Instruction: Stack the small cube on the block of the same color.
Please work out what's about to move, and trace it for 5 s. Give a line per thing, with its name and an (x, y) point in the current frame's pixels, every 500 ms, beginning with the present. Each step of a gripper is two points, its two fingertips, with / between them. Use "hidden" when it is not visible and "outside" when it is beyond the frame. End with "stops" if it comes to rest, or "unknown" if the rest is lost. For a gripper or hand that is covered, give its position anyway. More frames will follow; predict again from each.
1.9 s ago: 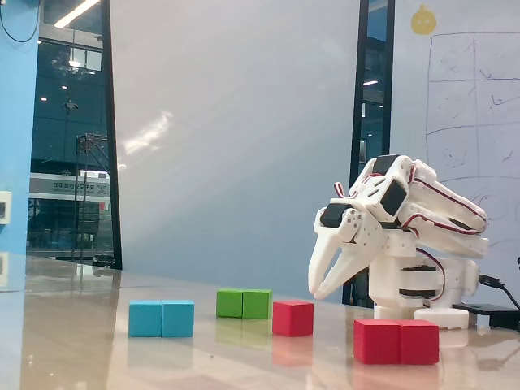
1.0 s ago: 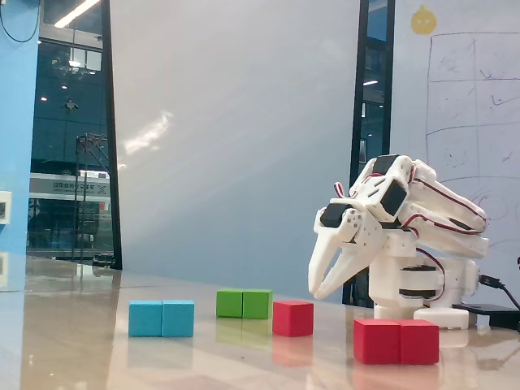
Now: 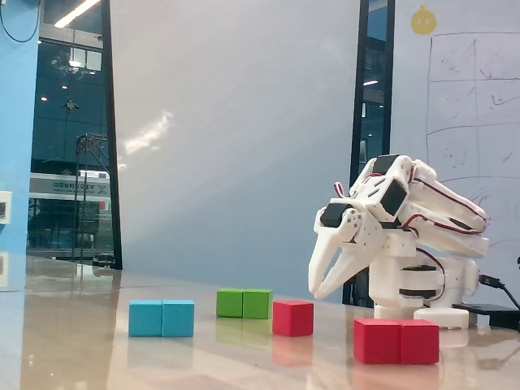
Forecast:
gripper: (317, 295)/(317, 295) (317, 295)/(317, 295) (301, 217)/(301, 217) (297, 204)/(297, 204) (305, 242)/(305, 242) (319, 266)/(319, 266) (327, 286)/(313, 291) (322, 286)/(298, 295) (321, 285)/(284, 298) (323, 296)/(284, 315) (321, 311)/(281, 331)

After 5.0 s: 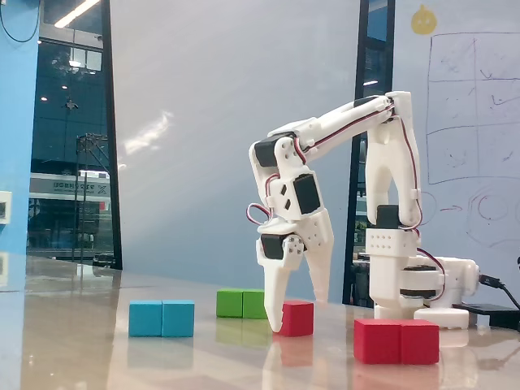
small red cube: (292, 318) (295, 316) (295, 315) (283, 287) (293, 249) (343, 230) (405, 237) (396, 265) (389, 285) (383, 291) (378, 298)
gripper: (321, 311)/(281, 331) (320, 311)/(299, 321) (320, 311)/(299, 321) (305, 289)/(284, 295) (288, 228)/(267, 224) (363, 225)/(354, 220) (421, 227)/(421, 222) (421, 257)/(421, 257) (401, 271)/(398, 273) (398, 271)/(395, 273) (398, 285)/(394, 288)

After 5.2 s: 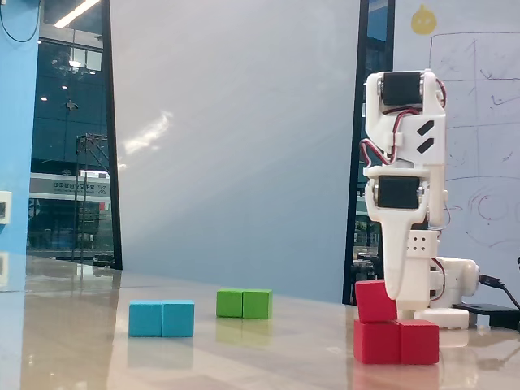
gripper: (398, 293)/(394, 297) (398, 294)/(394, 297) (398, 293)/(392, 299) (379, 291)/(364, 297) (284, 282)/(247, 286) (259, 276)/(217, 263) (283, 284)/(242, 262) (298, 286)/(264, 257) (308, 281)/(307, 279) (319, 295)/(319, 295) (319, 295)/(319, 295)

